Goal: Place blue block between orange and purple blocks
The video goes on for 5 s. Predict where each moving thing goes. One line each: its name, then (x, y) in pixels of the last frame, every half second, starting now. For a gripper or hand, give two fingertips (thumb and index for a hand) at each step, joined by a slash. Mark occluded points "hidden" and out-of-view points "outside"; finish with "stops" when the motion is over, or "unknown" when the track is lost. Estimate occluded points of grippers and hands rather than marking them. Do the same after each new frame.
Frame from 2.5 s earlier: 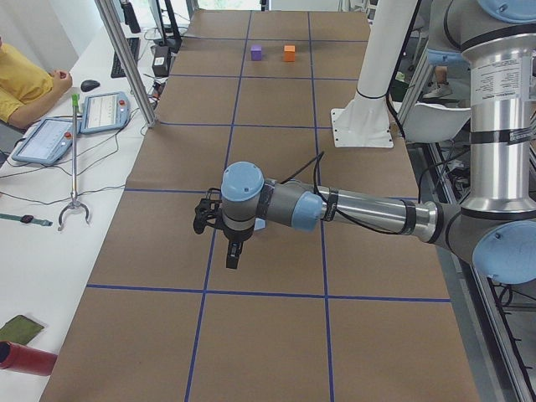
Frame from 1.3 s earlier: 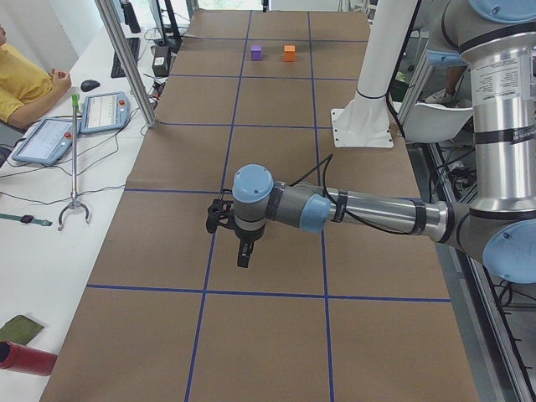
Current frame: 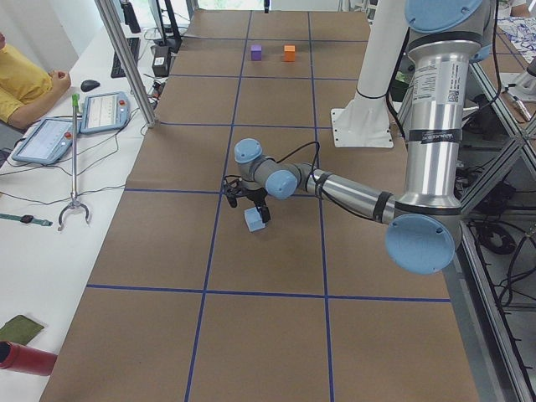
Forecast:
light blue block: (255, 219) (255, 219) (255, 219) (251, 203) (248, 179) (257, 135) (265, 103) (269, 96) stops
person's hand: (54, 72)/(61, 72) (54, 72)/(61, 72) (54, 72)/(61, 72) (54, 72)/(61, 72) (54, 72)/(61, 72) (54, 72)/(62, 72) (38, 60)/(43, 57) (3, 34)/(1, 28) (3, 35)/(0, 28) (8, 41)/(8, 35) (34, 58)/(39, 56)
robot's left gripper: (265, 221)/(257, 203) (259, 224)/(252, 206) (259, 228)/(253, 210) (259, 227)/(254, 212) (252, 186)/(251, 174) (264, 132)/(264, 123) (266, 111)/(268, 103) (271, 102)/(273, 95) (272, 101)/(273, 94) (272, 99)/(274, 90) (271, 82)/(272, 71)

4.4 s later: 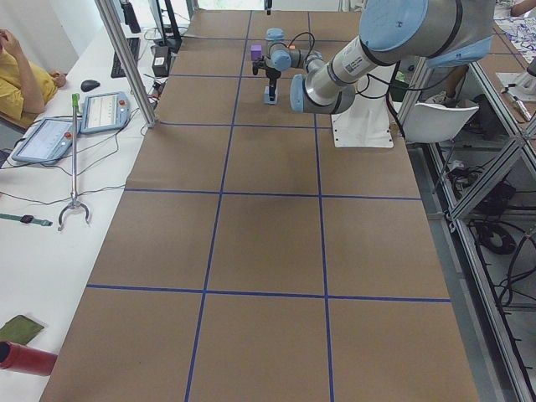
light blue block: (271, 95) (271, 95) (271, 95) (271, 95) (271, 95) (271, 95) (271, 95) (271, 95) hidden hidden (268, 70)
person's hand: (2, 37)/(0, 30) (28, 54)/(31, 51) (53, 70)/(61, 70) stops
robot's left gripper: (272, 101)/(273, 92) (273, 87)/(274, 77) (258, 86)/(259, 74) (241, 109)/(243, 96) (230, 128)/(234, 113) (230, 131)/(234, 116) (230, 132)/(234, 117) stops
robot's right gripper: (269, 15)/(268, 10) (268, 15)/(266, 10) (263, 23)/(262, 18) (256, 49)/(259, 46) (262, 78)/(265, 72) (266, 89)/(269, 82) (272, 96)/(274, 88) (273, 100)/(275, 91) (271, 102)/(273, 94) (268, 100)/(270, 93) (268, 69)/(269, 63)

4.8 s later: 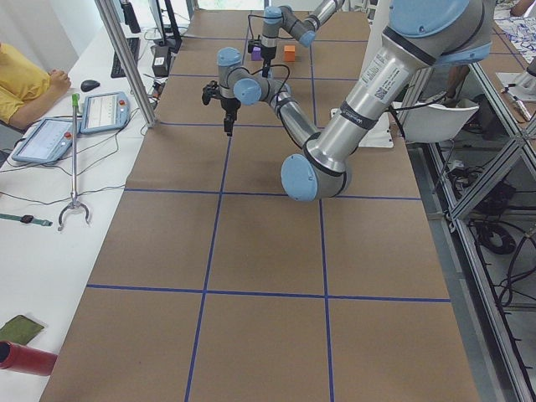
light blue block: (266, 75) (270, 64) (274, 54) (277, 47) (274, 50) stops
robot's right gripper: (266, 84)/(267, 79) (272, 53)/(272, 48) (278, 49)/(278, 44) (278, 51)/(278, 46) (274, 54)/(275, 49) (274, 56)/(274, 51) stops

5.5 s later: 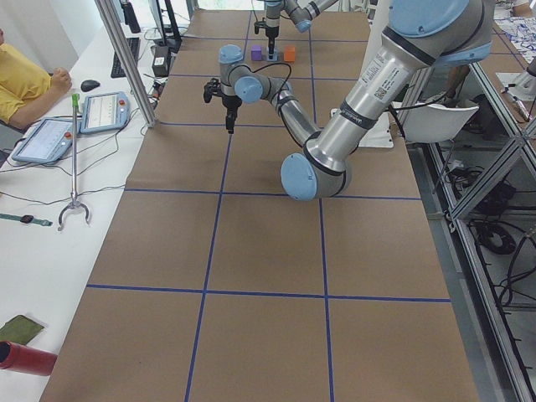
robot's left gripper: (231, 133)/(235, 118) (231, 133)/(235, 118) (231, 130)/(235, 114) (228, 157)/(235, 140) (206, 220)/(221, 200) (186, 283)/(203, 255) (175, 287)/(188, 256) (190, 288)/(203, 257) (212, 286)/(222, 255) (222, 285)/(230, 254) (249, 293)/(254, 261)
robot's right gripper: (272, 59)/(272, 51) (272, 57)/(272, 49) (270, 45)/(271, 38) (267, 23)/(267, 17) (266, 6)/outside (265, 6)/outside (265, 13)/(263, 6) stops

